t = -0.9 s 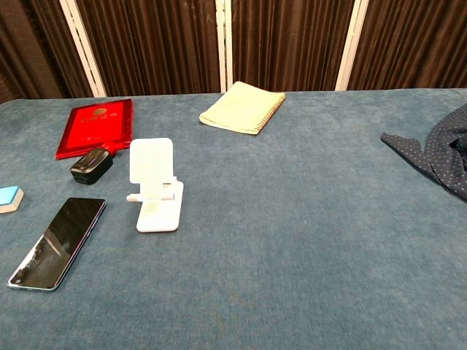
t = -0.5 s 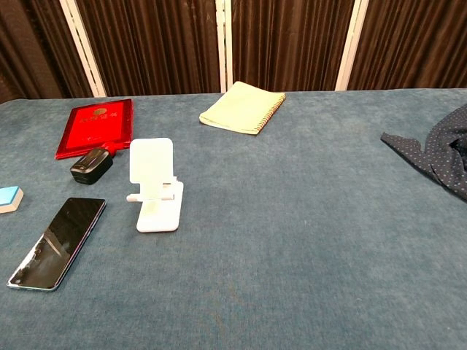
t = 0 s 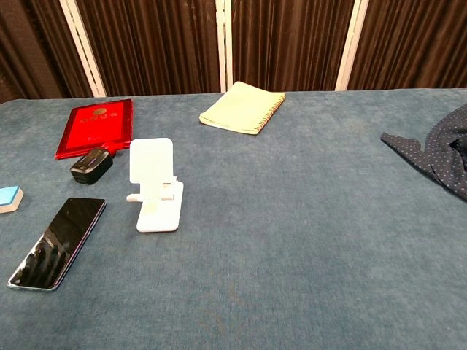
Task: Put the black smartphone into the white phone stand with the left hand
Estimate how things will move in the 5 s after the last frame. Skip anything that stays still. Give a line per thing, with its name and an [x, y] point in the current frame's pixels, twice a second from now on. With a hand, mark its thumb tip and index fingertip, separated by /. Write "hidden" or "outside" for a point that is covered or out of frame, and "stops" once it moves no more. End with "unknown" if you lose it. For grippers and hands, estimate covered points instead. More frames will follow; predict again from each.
black smartphone: [58, 243] [58, 243] [68, 243] [93, 240] [101, 239] [102, 238] [102, 238] [95, 244] [81, 238] [64, 202] [74, 138]
left robot hand: outside [1, 268]/[41, 181] [31, 265]/[70, 181] [70, 266]/[107, 182] [64, 261]/[115, 177] [63, 263]/[125, 203] [62, 266]/[125, 215] [70, 263]/[114, 224] [61, 255]/[101, 216] [42, 217]/[84, 181] [51, 151]/[96, 123]

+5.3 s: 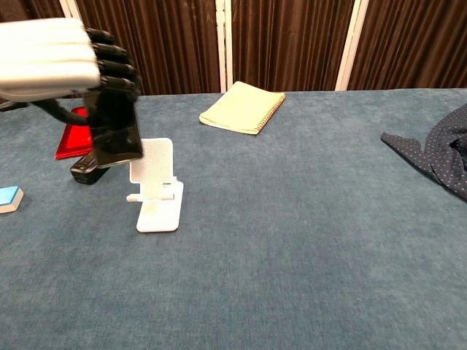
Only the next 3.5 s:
black smartphone: [111, 111] [147, 127] [155, 136] [155, 145] stops
left robot hand: [89, 122]/[134, 100] [123, 136]/[171, 123] [132, 144]/[181, 134] [131, 150]/[181, 142] [129, 150]/[192, 142] [121, 125]/[204, 95] [111, 93]/[191, 34] outside

